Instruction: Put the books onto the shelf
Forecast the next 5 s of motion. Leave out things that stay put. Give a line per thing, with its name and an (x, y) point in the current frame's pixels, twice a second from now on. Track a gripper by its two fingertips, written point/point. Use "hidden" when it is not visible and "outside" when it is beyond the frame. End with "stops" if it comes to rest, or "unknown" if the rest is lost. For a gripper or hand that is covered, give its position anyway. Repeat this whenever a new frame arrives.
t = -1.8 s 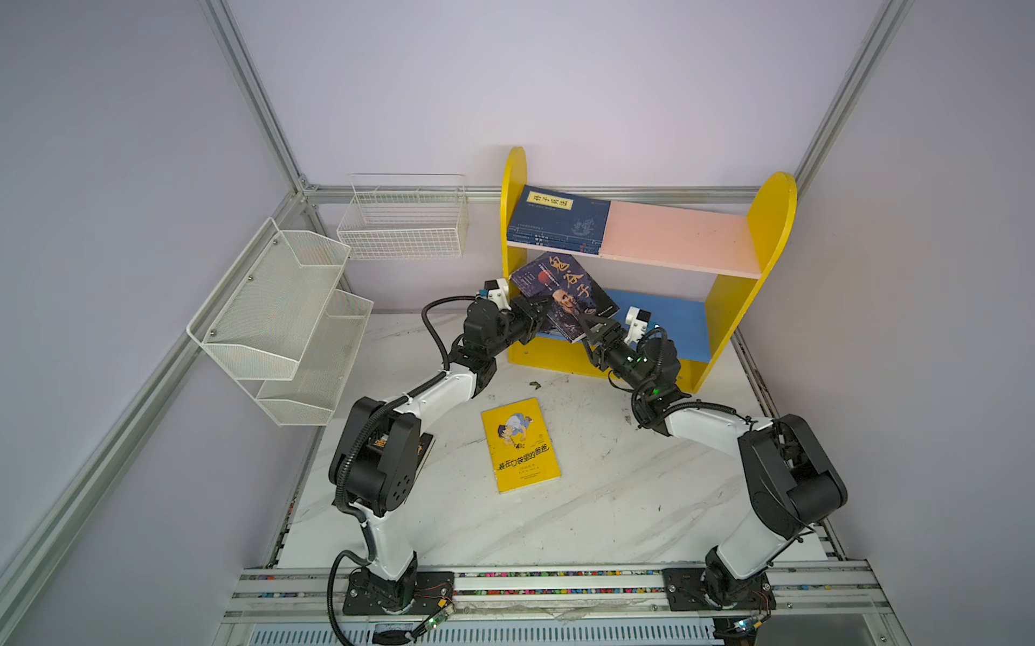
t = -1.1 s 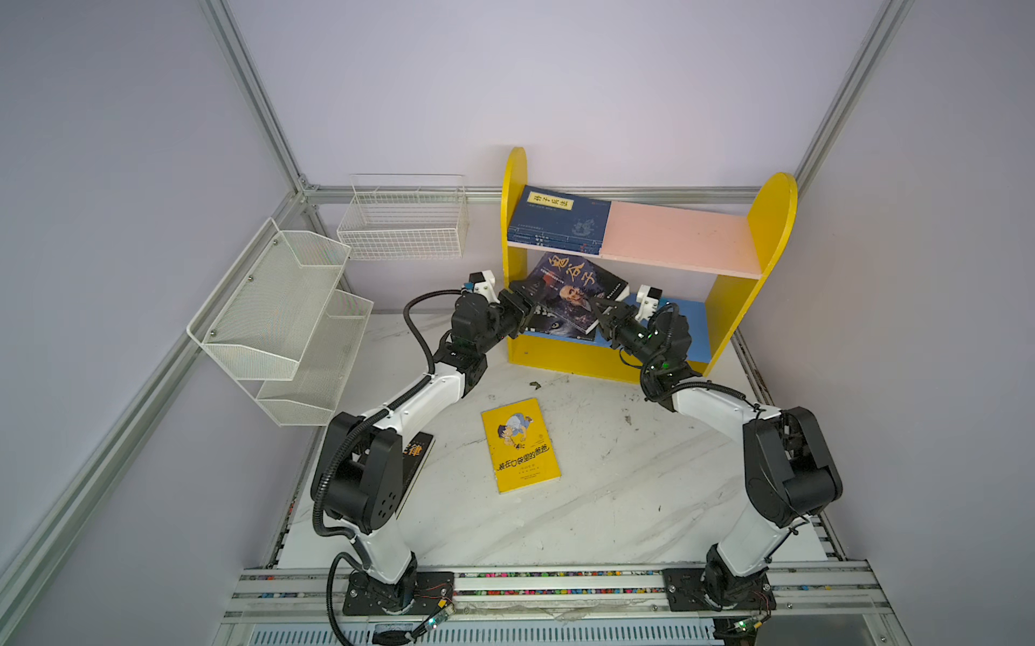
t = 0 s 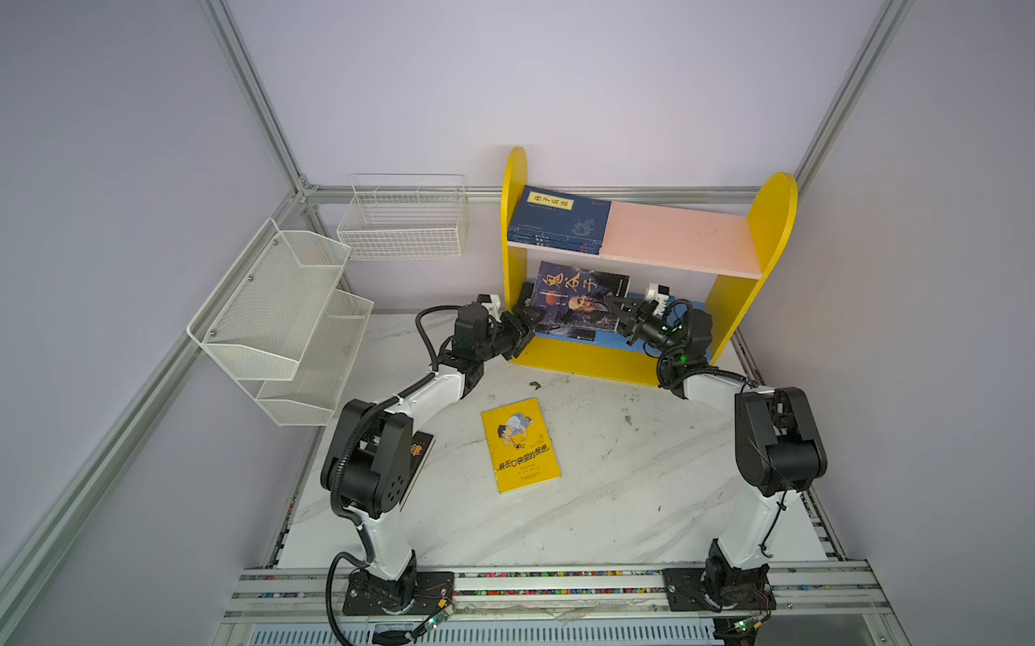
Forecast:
dark purple portrait book: (577, 299) (577, 299) (572, 300) (565, 306) (561, 302) stops
robot's left gripper: (534, 332)/(544, 312) (539, 312)/(542, 302) (536, 305)/(537, 303) (533, 312)/(534, 309) (530, 303)/(532, 300) (528, 305)/(529, 302) (523, 315)/(532, 300) (506, 326)/(522, 300) (486, 336)/(515, 319) (468, 416)/(499, 400) (480, 455)/(508, 440)
robot's right gripper: (607, 297)/(605, 303) (605, 300)/(603, 306) (599, 294)/(601, 312) (600, 311)/(608, 327) (592, 318)/(599, 329) (591, 317)/(597, 324) (590, 320)/(595, 326) (591, 320)/(596, 325) (586, 311)/(600, 320) (567, 364)/(586, 367) (542, 439)/(558, 437)

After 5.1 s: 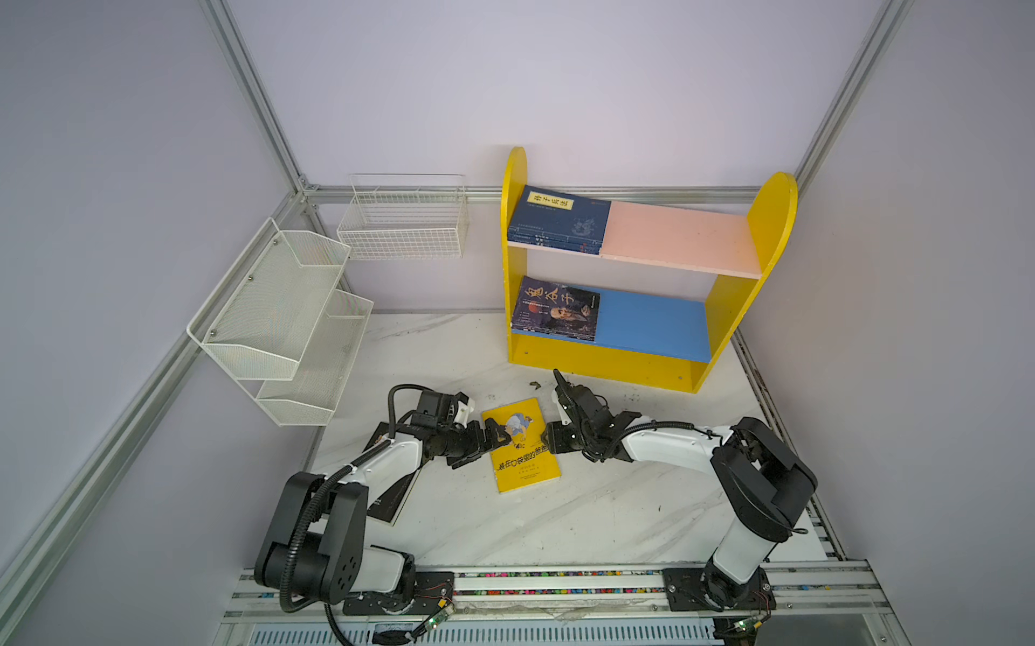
yellow book: (521, 444) (519, 438) (514, 422) (514, 420) (522, 382) (552, 327) (556, 297) (568, 289) (574, 287) (595, 284) (592, 291)
robot's left gripper: (482, 454)/(509, 439) (495, 448)/(516, 435) (499, 418)/(507, 409) (498, 412)/(501, 409) (504, 384)/(506, 382) (540, 323)/(542, 321) (543, 297)/(545, 295) (557, 290)/(558, 288) (560, 288)/(561, 286) (547, 283)/(558, 264) (543, 301)/(555, 283)
robot's right gripper: (542, 438)/(557, 436) (536, 436)/(545, 435) (530, 430)/(538, 428) (532, 431)/(541, 429) (562, 350)/(583, 355) (599, 313)/(619, 328) (597, 321)/(610, 341) (576, 321)/(582, 342) (577, 308)/(577, 314) (602, 303)/(602, 307) (607, 306)/(607, 310)

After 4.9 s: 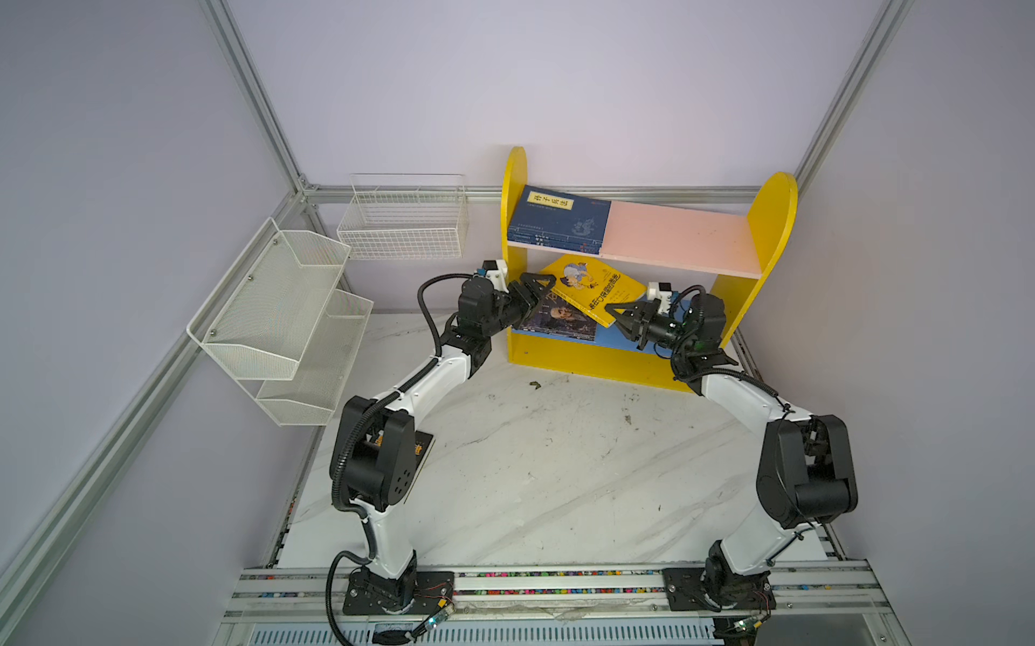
yellow book: (593, 289) (589, 299) (583, 294) (569, 296) (561, 298) (561, 299) (561, 300) stops
robot's left gripper: (544, 297)/(554, 278) (544, 300)/(552, 288) (544, 289)/(545, 287) (536, 280)/(537, 278) (533, 294)/(534, 292) (533, 293)/(535, 291) (533, 295)/(534, 293) (527, 312)/(536, 298) (504, 326)/(522, 301) (497, 343)/(522, 337) (500, 329)/(521, 327)
robot's right gripper: (606, 307)/(606, 311) (605, 316)/(605, 320) (603, 311)/(604, 318) (614, 295)/(619, 308) (592, 311)/(601, 323) (591, 310)/(600, 319) (590, 310)/(598, 318) (591, 311)/(597, 318) (589, 310)/(598, 318) (580, 313)/(601, 323) (583, 326)/(607, 330)

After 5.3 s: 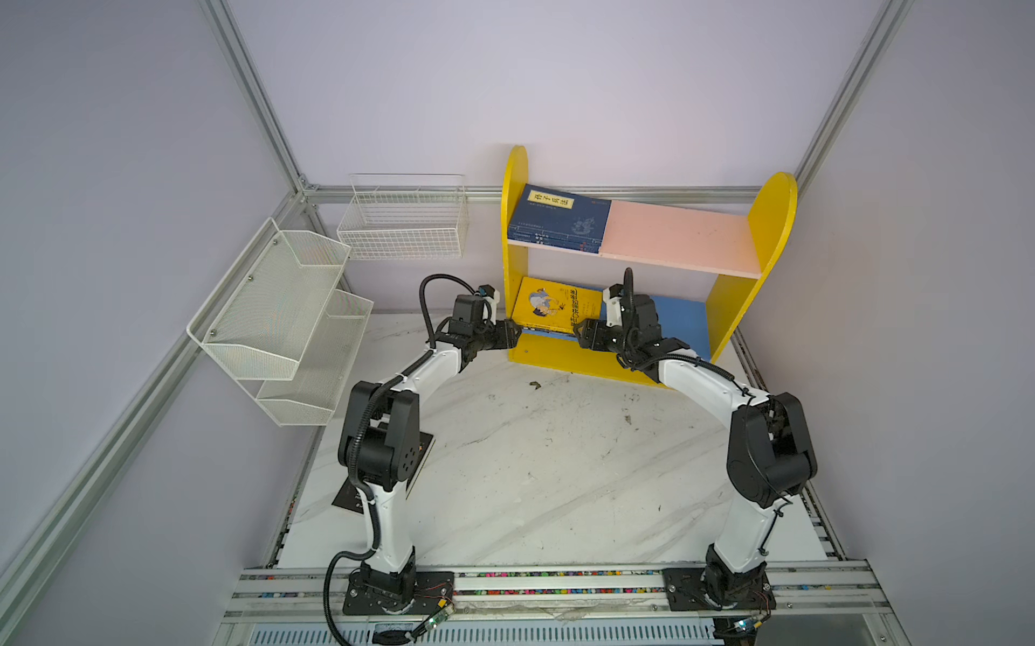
black book with orange title: (388, 472) (388, 472) (388, 472) (388, 472) (388, 472) (388, 472) (388, 475) (388, 478) (388, 478) (393, 472) (406, 460)
robot's left gripper: (502, 331)/(521, 330) (505, 327)/(522, 327) (502, 324)/(519, 322) (480, 335)/(500, 332) (393, 417)/(425, 394) (372, 452)/(400, 422) (379, 462)/(407, 432) (400, 458)/(432, 429) (358, 512)/(381, 469) (361, 544)/(372, 497) (389, 505)/(410, 469)
robot's right gripper: (575, 328)/(598, 331) (572, 333)/(598, 333) (574, 333)/(596, 334) (573, 331)/(597, 331) (563, 361)/(588, 364) (555, 374)/(580, 377) (541, 377)/(566, 379) (502, 387)/(526, 384) (443, 415)/(462, 406) (416, 453)/(432, 440) (439, 448)/(453, 436)

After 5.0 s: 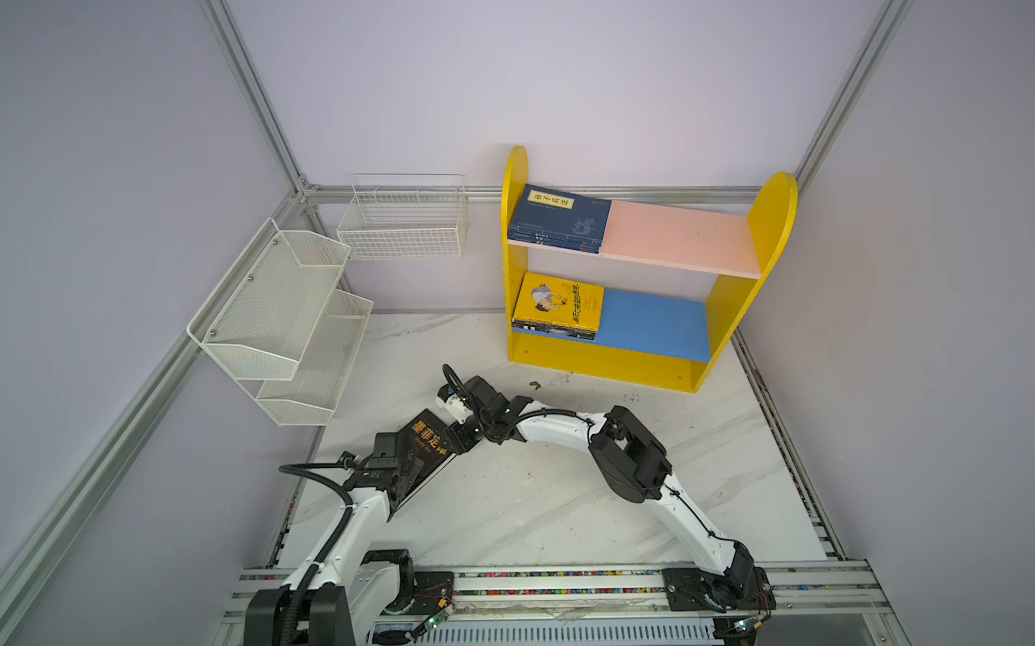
black book with orange title: (406, 460) (498, 420) (516, 412) (523, 408) (524, 406) (526, 405) (519, 404) (547, 415) (540, 416) (536, 414) (533, 404)
robot's left gripper: (388, 505)/(410, 469) (481, 443)/(513, 423) (461, 386)/(493, 370) (481, 388)/(509, 373) (522, 425)/(550, 416) (486, 401)/(517, 395) (484, 396)/(515, 390) (512, 425)/(543, 423) (504, 431)/(530, 414) (512, 428)/(529, 409) (521, 402)/(529, 384)
robot's right gripper: (439, 448)/(453, 436) (541, 407)/(562, 402) (547, 400)/(574, 405) (549, 409)/(572, 423) (556, 381)/(577, 395) (557, 386)/(578, 400) (547, 392)/(569, 405) (544, 380)/(567, 392) (557, 396)/(572, 398) (549, 398)/(557, 397) (540, 389)/(548, 387)

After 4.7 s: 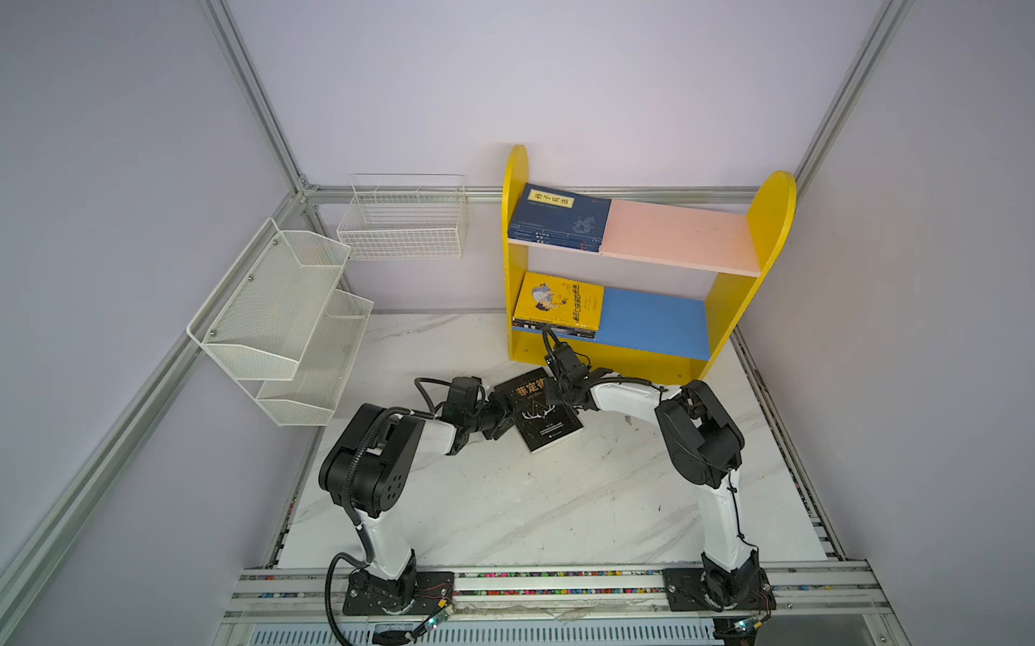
black book with orange title: (537, 409) (530, 401) (529, 405) (548, 336) (558, 305) (561, 296) (565, 287) (571, 283) (574, 283) (566, 283) (564, 285)
robot's left gripper: (516, 420)/(529, 401) (520, 403)/(527, 389) (518, 410)/(521, 407) (535, 336)/(538, 334) (549, 309)/(551, 306) (555, 296)/(557, 293) (555, 291)/(558, 285) (544, 293)/(553, 275) (547, 286)/(549, 283) stops
robot's right gripper: (549, 393)/(558, 392) (539, 389)/(548, 387) (535, 391)/(553, 390) (588, 308)/(613, 322) (596, 335)/(607, 359) (582, 313)/(581, 335) (580, 309)/(579, 314) (587, 304)/(587, 308) (593, 302)/(593, 309) (600, 294)/(606, 310) (604, 291)/(613, 307)

